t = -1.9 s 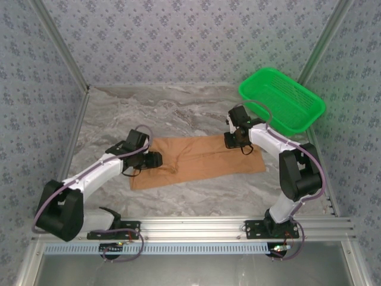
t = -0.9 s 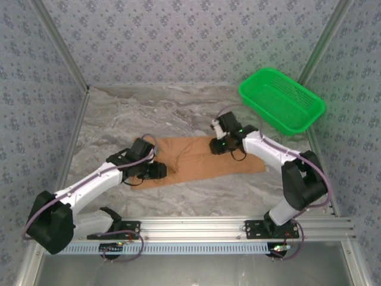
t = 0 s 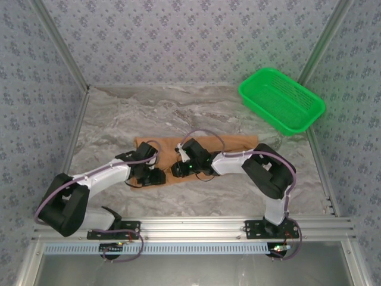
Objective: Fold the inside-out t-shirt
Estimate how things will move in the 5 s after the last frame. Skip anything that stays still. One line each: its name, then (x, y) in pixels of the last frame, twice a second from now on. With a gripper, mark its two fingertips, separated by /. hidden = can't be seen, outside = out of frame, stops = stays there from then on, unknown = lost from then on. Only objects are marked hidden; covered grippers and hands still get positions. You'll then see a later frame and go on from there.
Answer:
orange t-shirt: (196, 160) (196, 160) (196, 160) (196, 160) (196, 160) (196, 160) (196, 159) (196, 159) (197, 159) (180, 158) (171, 157)
robot's left gripper: (155, 183)/(163, 182) (158, 182)/(158, 182) (152, 181)/(152, 181) (147, 182)/(154, 181) (132, 168)/(143, 163) (134, 161)/(149, 155) (141, 161)/(153, 157) (147, 159)/(154, 157) (153, 158)/(153, 158) (136, 155)/(136, 155) (116, 156)/(116, 156)
robot's right gripper: (172, 171)/(177, 170) (174, 171)/(175, 171) (178, 171)/(179, 171) (181, 174)/(185, 172) (169, 170)/(171, 169) (169, 172)/(173, 171) (172, 169)/(175, 168) (172, 169)/(175, 168) (172, 167)/(176, 165) (188, 151)/(193, 149) (215, 145)/(221, 144)

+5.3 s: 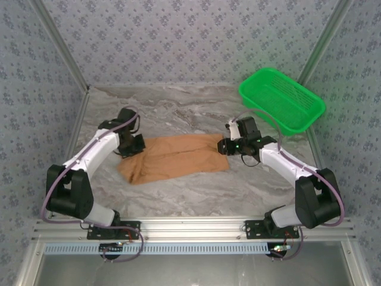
orange t-shirt: (174, 157) (192, 155) (195, 154) (198, 154) stops
robot's left gripper: (139, 152)/(139, 152) (187, 142)/(187, 142) (193, 141)/(193, 141) (197, 138)/(197, 138) (203, 141)/(203, 141) (211, 144)/(217, 141) (198, 132)/(209, 129) (179, 142)/(188, 137) (179, 147)/(188, 142) stops
robot's right gripper: (219, 147)/(225, 147) (224, 149)/(230, 149) (225, 151)/(231, 151) (225, 152)/(231, 151) (226, 154)/(232, 153) (230, 157)/(236, 157) (217, 157)/(228, 155) (198, 163)/(213, 156) (228, 156)/(240, 153) (222, 152)/(238, 150) (204, 145)/(217, 139)

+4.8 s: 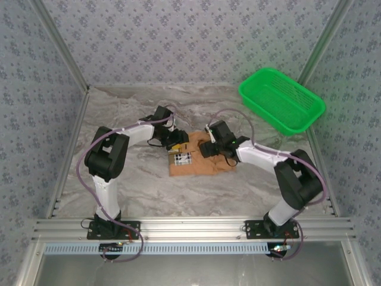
orange t-shirt: (201, 154) (201, 153) (201, 153) (202, 153) (199, 157) (196, 163) (194, 166) (193, 167) (197, 167) (200, 168) (200, 168)
robot's left gripper: (179, 147)/(188, 142) (179, 146)/(187, 142) (179, 146)/(187, 142) (179, 146)/(188, 143) (179, 150)/(188, 147) (177, 163)/(186, 160) (180, 152)/(190, 152) (192, 141)/(200, 141) (183, 151)/(192, 150) (164, 142)/(174, 139) (172, 146)/(182, 144)
robot's right gripper: (204, 148)/(220, 142) (223, 135)/(233, 133) (219, 136)/(231, 134) (225, 144)/(231, 143) (215, 153)/(223, 152) (219, 154)/(224, 154) (210, 137)/(218, 136) (217, 154)/(224, 155) (212, 137)/(218, 137) (215, 133)/(226, 133) (211, 139)/(222, 139)

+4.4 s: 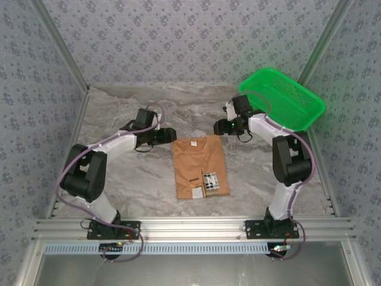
orange t-shirt: (200, 167) (200, 168) (200, 168) (200, 169) (199, 169) (198, 169) (195, 156) (187, 115) (190, 135) (192, 149) (191, 149)
robot's left gripper: (165, 139)/(176, 137) (172, 146)/(182, 144) (177, 146)/(185, 145) (184, 147)/(186, 147) (182, 146)/(182, 146) (180, 146)/(180, 146) (174, 135)/(174, 135) (169, 97)/(169, 97) (174, 132)/(174, 132) (174, 140)/(174, 140) (166, 139)/(173, 137)
robot's right gripper: (216, 131)/(227, 131) (212, 139)/(222, 139) (206, 140)/(215, 140) (204, 141)/(209, 141) (202, 143)/(208, 143) (204, 143)/(205, 143) (205, 127)/(206, 127) (200, 91)/(201, 91) (205, 127)/(206, 127) (206, 132)/(207, 132) (205, 131)/(211, 131)

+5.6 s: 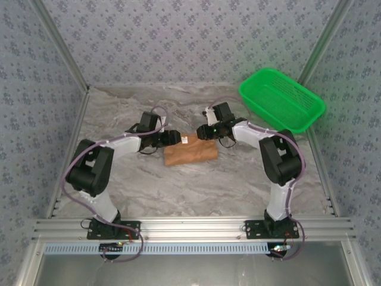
orange t-shirt: (190, 148) (190, 146) (190, 146) (191, 145) (178, 129) (137, 116) (125, 114) stops
robot's left gripper: (171, 141)/(180, 138) (161, 138)/(173, 134) (163, 151)/(175, 146) (175, 148)/(181, 145) (171, 130)/(171, 130) (120, 112)/(120, 112) (100, 115)/(114, 113) (97, 126)/(118, 120) (107, 143)/(127, 139) (108, 138)/(128, 135) (108, 137)/(128, 135)
robot's right gripper: (198, 134)/(202, 134) (206, 131)/(212, 131) (203, 143)/(209, 143) (202, 146)/(208, 146) (205, 137)/(211, 138) (209, 130)/(215, 130) (215, 130)/(224, 129) (245, 130)/(267, 129) (253, 138)/(274, 139) (257, 137)/(278, 139) (257, 136)/(277, 138)

